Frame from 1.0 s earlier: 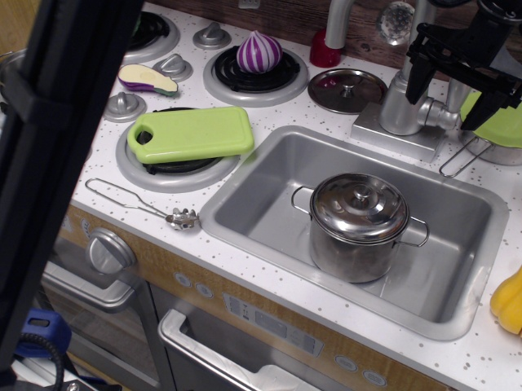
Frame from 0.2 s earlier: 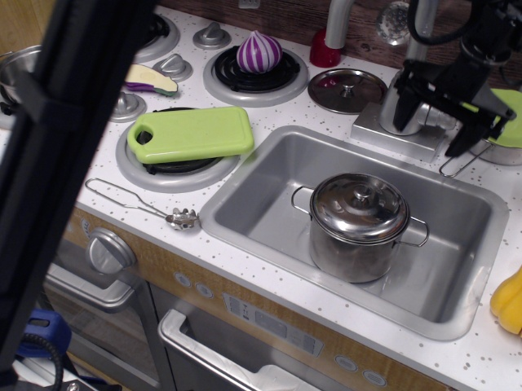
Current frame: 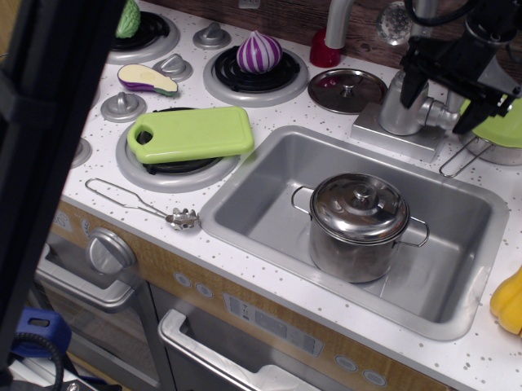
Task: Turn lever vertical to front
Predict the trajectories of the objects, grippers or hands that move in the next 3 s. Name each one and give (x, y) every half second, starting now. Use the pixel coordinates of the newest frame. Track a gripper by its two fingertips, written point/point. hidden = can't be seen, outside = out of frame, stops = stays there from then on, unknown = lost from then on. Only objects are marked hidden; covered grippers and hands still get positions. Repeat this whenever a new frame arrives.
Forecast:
silver faucet lever: (454, 98) (454, 98) (454, 98) (453, 100) (449, 109) (448, 116) (443, 129)
black robot gripper: (406, 107)/(458, 133) (423, 94)/(473, 119) (440, 81)/(489, 105) (442, 89)/(471, 101) (435, 105)/(465, 116) (431, 118)/(462, 129) (423, 143)/(453, 152)

